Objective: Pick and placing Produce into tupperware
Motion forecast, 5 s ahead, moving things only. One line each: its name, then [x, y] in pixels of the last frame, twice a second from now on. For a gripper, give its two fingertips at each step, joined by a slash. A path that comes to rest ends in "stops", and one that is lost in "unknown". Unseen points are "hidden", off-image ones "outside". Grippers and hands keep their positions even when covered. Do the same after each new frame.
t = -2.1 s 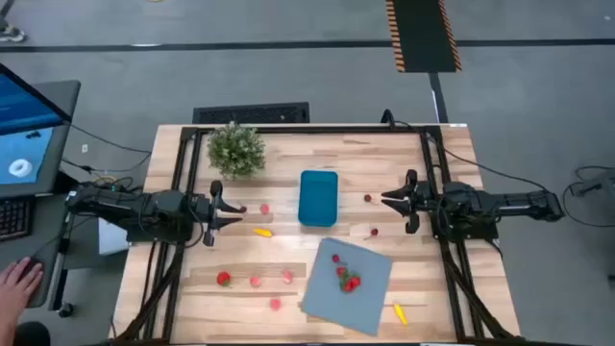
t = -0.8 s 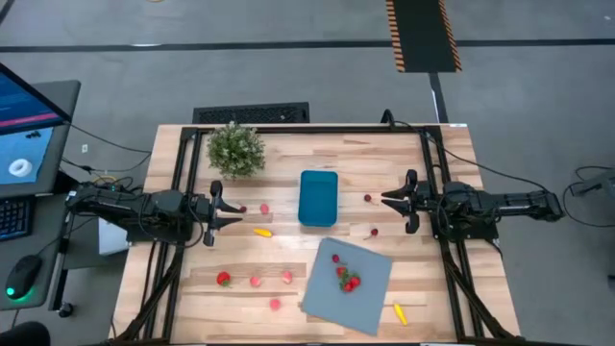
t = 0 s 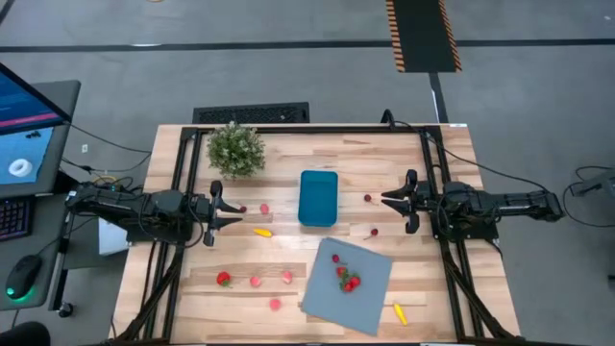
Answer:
robot's left gripper: [244, 213]/[243, 219] [244, 213]/[243, 219] [242, 208]/[241, 213] [241, 197]/[241, 201] [243, 198]/[243, 203] [244, 202]/[244, 206] [244, 205]/[244, 209] stops
robot's right gripper: [381, 201]/[381, 195] [381, 201]/[381, 195] [386, 185]/[387, 180] [383, 194]/[383, 189] [359, 226]/[359, 220] [352, 266]/[352, 260] [353, 286]/[353, 279] [348, 277]/[349, 271] stops

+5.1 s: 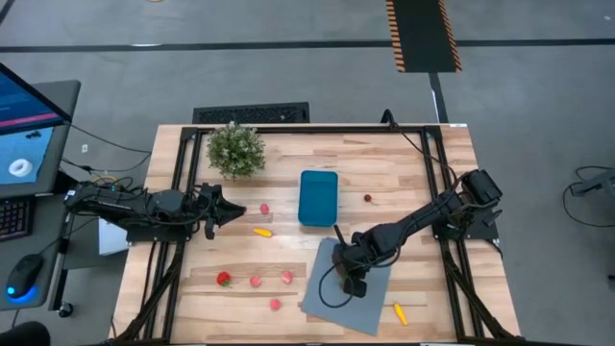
red strawberry: [341, 272] [328, 261] [308, 228] [323, 189] [342, 175] [343, 177] [344, 180] [333, 181] [323, 190] [318, 198] [318, 202]
robot's right gripper: [350, 272]/[350, 272] [336, 263]/[336, 263] [307, 230]/[307, 230] [333, 194]/[333, 194] [354, 177]/[354, 177] [361, 175]/[361, 175] [354, 187]/[354, 187] [340, 186]/[340, 185] [335, 188]/[335, 186] [326, 201]/[326, 200] [324, 198]/[324, 196]

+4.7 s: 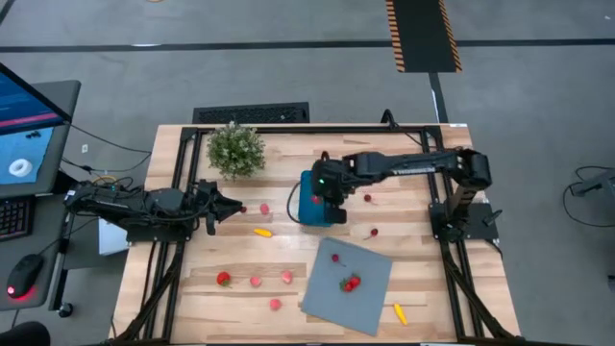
robot's right gripper: [326, 199]/[326, 199] [326, 196]/[326, 195] [312, 187]/[313, 180] [343, 196]/[343, 189] [353, 220]/[352, 212] [363, 233]/[360, 225] [363, 233]/[361, 225] [368, 244]/[365, 236] [374, 251]/[370, 242] stops

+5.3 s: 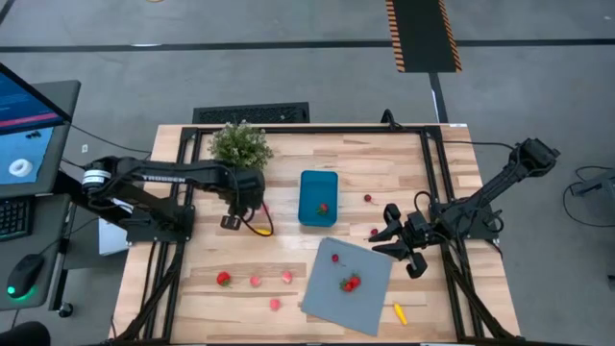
dark red cherry: hidden hidden hidden hidden hidden hidden hidden hidden [247, 177] [240, 177] [234, 174]
robot's left gripper: [249, 206]/[248, 211] [246, 207]/[243, 214] [246, 208]/[242, 216] [239, 206]/[235, 213] [237, 208]/[235, 212] [259, 220]/[258, 222] [273, 204]/[273, 207] [255, 178]/[255, 182] [251, 180]/[251, 182] [242, 177]/[241, 179] [236, 176]/[234, 177]
robot's right gripper: [373, 249]/[369, 240] [373, 248]/[369, 240] [373, 249]/[369, 241] [373, 249]/[369, 241] [373, 249]/[369, 241] [372, 247]/[369, 238] [371, 230]/[371, 221] [390, 206]/[390, 198] [393, 199]/[395, 194] [390, 208]/[391, 203] [390, 208]/[391, 203]

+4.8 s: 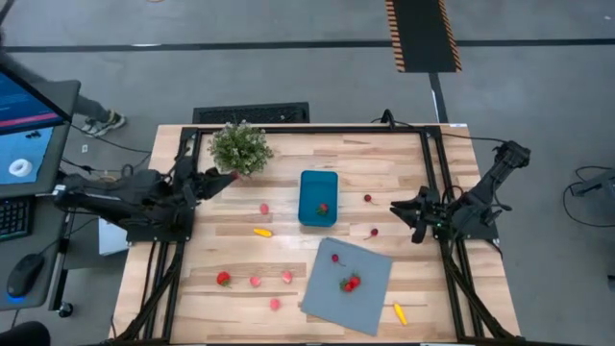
dark red cherry: [235, 174] [232, 175] [243, 189] [252, 174] [289, 186] [309, 195] hidden [309, 210] stops
robot's left gripper: [237, 175]/[236, 177] [236, 176]/[235, 177] [246, 188]/[246, 191] [254, 171]/[256, 175] [292, 185]/[293, 189] [313, 196]/[314, 200] [313, 194]/[314, 199] [312, 191]/[315, 202] [324, 199]/[320, 208] [280, 181]/[276, 194] [249, 183]/[247, 195]
robot's right gripper: [390, 208]/[391, 203] [390, 208]/[391, 203] [390, 208]/[391, 203] [391, 207]/[392, 202] [391, 207]/[392, 202] [391, 207]/[392, 202] [391, 207]/[392, 202] [391, 207]/[392, 202] [396, 202]/[396, 195] [390, 193]/[392, 187] [381, 193]/[384, 187]

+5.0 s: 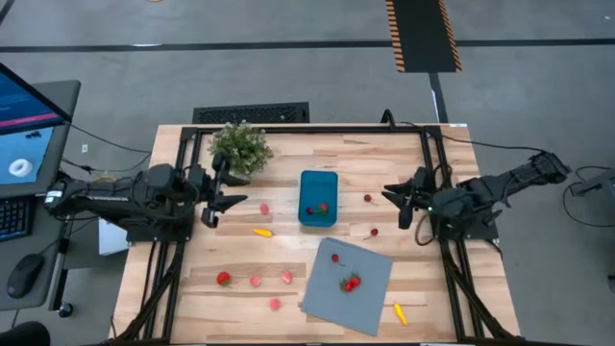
dark red cherry: [367, 198] [367, 198] [367, 198] [367, 198] [366, 198] [365, 198] [355, 188] [365, 185] [392, 194] [424, 215] [418, 215]
robot's left gripper: [249, 183]/[247, 195] [248, 192]/[247, 203] [249, 198]/[247, 209] [250, 199]/[247, 210] [250, 200]/[247, 211] [250, 199]/[247, 210] [250, 199]/[247, 209] [249, 197]/[247, 207] stops
robot's right gripper: [381, 193]/[384, 187] [375, 199]/[378, 194] [377, 207]/[380, 202] [373, 208]/[376, 203] [374, 207]/[376, 203] [370, 206]/[370, 206] [353, 201]/[353, 201] [360, 196]/[360, 196] [386, 205]/[386, 205] [424, 233]/[424, 233] [409, 225]/[409, 225]

